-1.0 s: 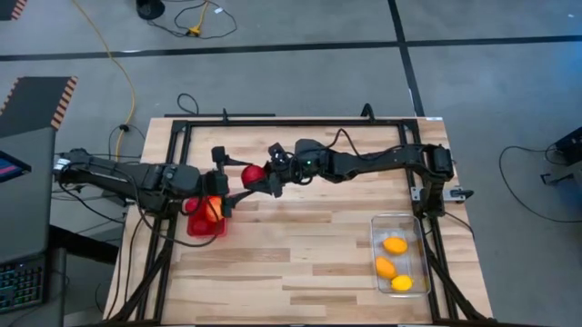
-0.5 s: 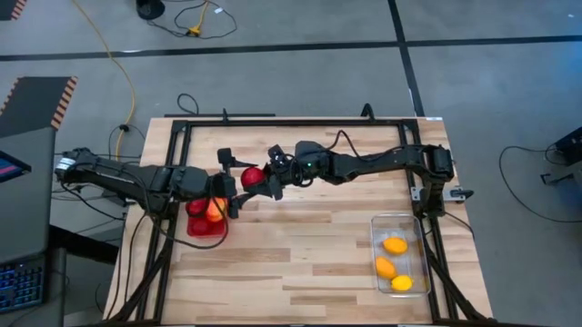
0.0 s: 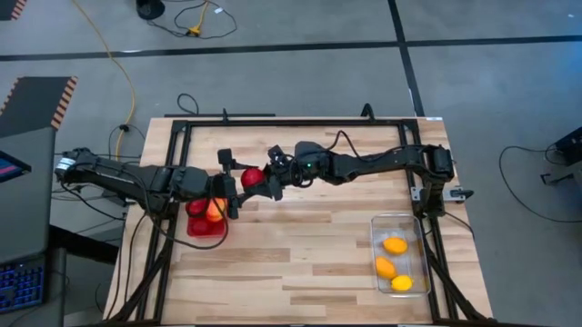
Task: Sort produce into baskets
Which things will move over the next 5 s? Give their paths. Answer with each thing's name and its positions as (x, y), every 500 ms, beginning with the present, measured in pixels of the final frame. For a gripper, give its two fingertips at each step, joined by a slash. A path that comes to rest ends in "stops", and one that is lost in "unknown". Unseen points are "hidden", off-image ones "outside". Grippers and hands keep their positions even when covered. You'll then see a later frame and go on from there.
red pomegranate: (253, 180) (253, 180) (253, 177) (241, 173) (222, 181) (210, 188) (215, 190) hidden hidden hidden hidden
robot's left gripper: (258, 169)/(261, 189) (258, 169)/(261, 189) (256, 166)/(260, 186) (245, 162)/(250, 182) (221, 176)/(223, 194) (213, 181)/(216, 198) (212, 186)/(215, 202) (213, 187)/(214, 204) (213, 185)/(214, 202) (210, 184)/(211, 204) (214, 175)/(217, 196)
robot's right gripper: (244, 188)/(246, 179) (244, 188)/(246, 179) (247, 186)/(249, 177) (257, 176)/(261, 166) (295, 174)/(304, 158) (321, 188)/(332, 173) (314, 201)/(322, 184) (313, 209)/(320, 190) (313, 209)/(320, 190) (314, 207)/(321, 189) (315, 203)/(322, 185)

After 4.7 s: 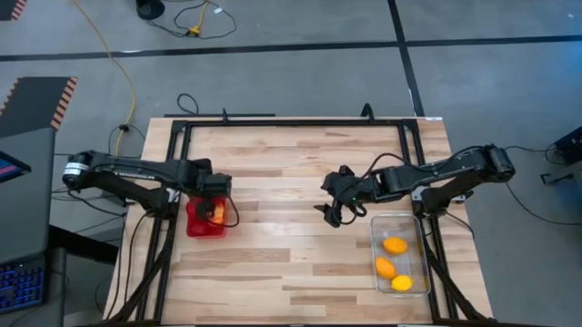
robot's left gripper: (210, 183)/(211, 203) (211, 169)/(216, 190) (224, 173)/(225, 194) (229, 179)/(228, 202) (222, 175)/(223, 198) (227, 183)/(226, 206) (226, 177)/(228, 199) stops
robot's right gripper: (314, 207)/(321, 188) (324, 193)/(328, 178) (356, 176)/(356, 176) (368, 172)/(368, 171) (371, 175)/(372, 174) (366, 180)/(366, 179) stops

